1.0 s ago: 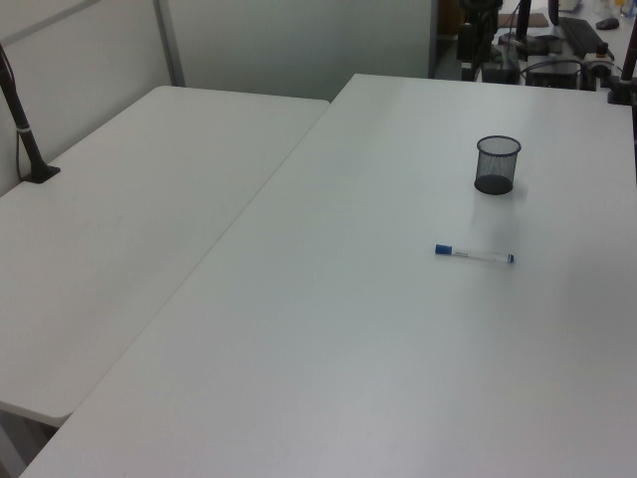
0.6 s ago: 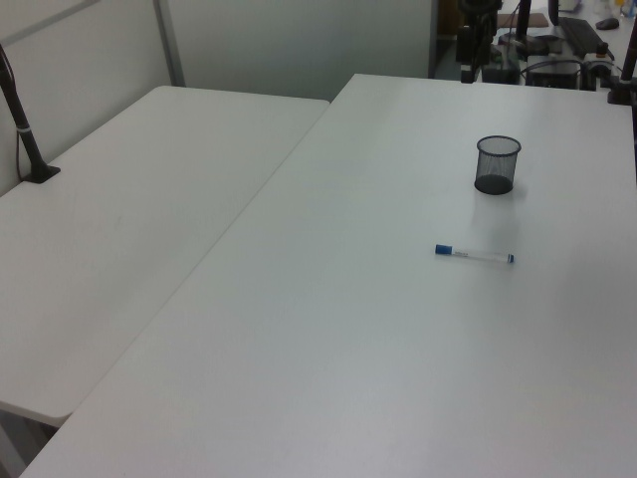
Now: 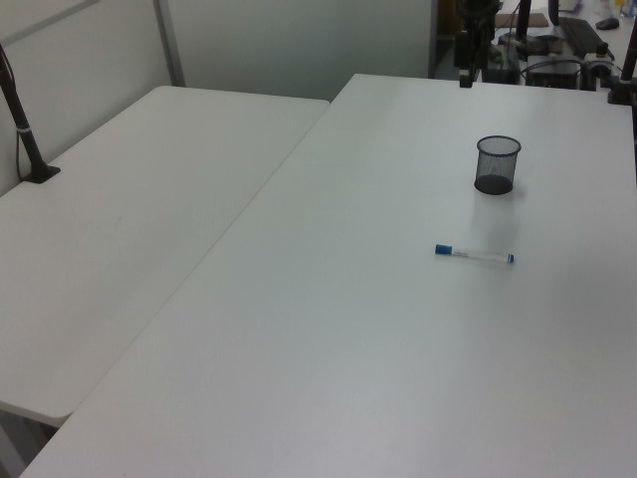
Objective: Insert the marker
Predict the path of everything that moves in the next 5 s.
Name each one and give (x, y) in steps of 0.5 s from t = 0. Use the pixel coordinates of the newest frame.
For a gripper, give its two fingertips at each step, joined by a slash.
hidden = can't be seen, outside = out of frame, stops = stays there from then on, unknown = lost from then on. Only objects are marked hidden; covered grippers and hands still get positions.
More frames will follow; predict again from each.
white marker with blue cap: (475, 254) (475, 254) (475, 254) (475, 254) (475, 254) (473, 251) (464, 182) (453, 112) (463, 94) (495, 101) (494, 119)
gripper: (481, 71)/(466, 89) (460, 119)/(449, 139) (455, 186)/(451, 210) (449, 226)/(447, 247) (449, 250)/(448, 260) (447, 252)/(447, 256) (436, 176)/(435, 180) (431, 87)/(429, 90) (445, 78)/(442, 81) (487, 81)/(485, 85) (480, 104)/(478, 108)

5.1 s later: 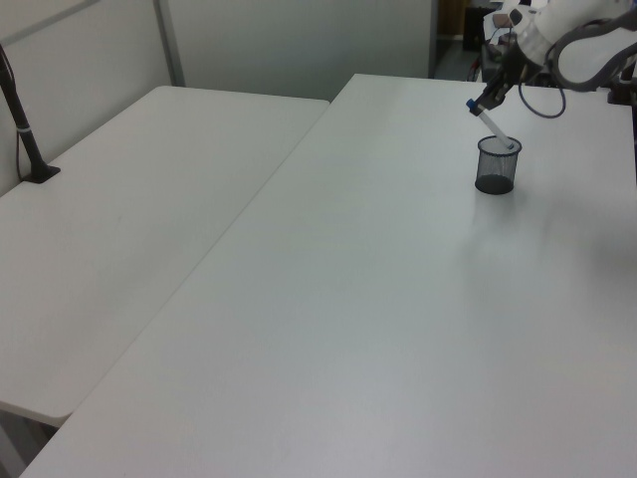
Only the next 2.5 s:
white marker with blue cap: (491, 124) (489, 138) (494, 154) stops
gripper: (475, 109)/(473, 113) (473, 111)/(470, 119) (481, 104)/(470, 125) (489, 67)/(472, 81) (490, 64)/(474, 79) (468, 92)/(454, 110)

